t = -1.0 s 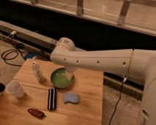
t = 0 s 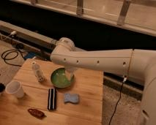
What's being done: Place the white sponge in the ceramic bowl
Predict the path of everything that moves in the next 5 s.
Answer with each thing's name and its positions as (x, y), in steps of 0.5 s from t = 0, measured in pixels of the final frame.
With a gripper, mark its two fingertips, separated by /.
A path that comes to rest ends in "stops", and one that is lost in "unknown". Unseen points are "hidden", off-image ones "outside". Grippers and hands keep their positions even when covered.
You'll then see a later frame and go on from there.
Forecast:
robot's right gripper: (70, 78)/(83, 65) (70, 78)/(83, 65) (70, 78)/(83, 65) (72, 80)/(81, 64) (75, 81)/(79, 64) (73, 86)/(76, 69) (73, 92)/(76, 75) (71, 95)/(75, 79) (70, 98)/(74, 82) (71, 104)/(75, 89) (72, 106)/(75, 94)

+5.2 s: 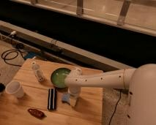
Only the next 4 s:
pale blue-white sponge: (69, 99) (69, 99) (71, 95) (74, 86) (72, 80) (67, 78) (62, 76) stops
robot's right gripper: (72, 104)/(75, 96) (73, 102)/(73, 100) (74, 99)/(74, 97) (79, 88)/(80, 86) (75, 82)/(75, 80) (67, 79)/(67, 77) (66, 80)/(66, 75) (65, 84)/(67, 71) (65, 85)/(67, 70)

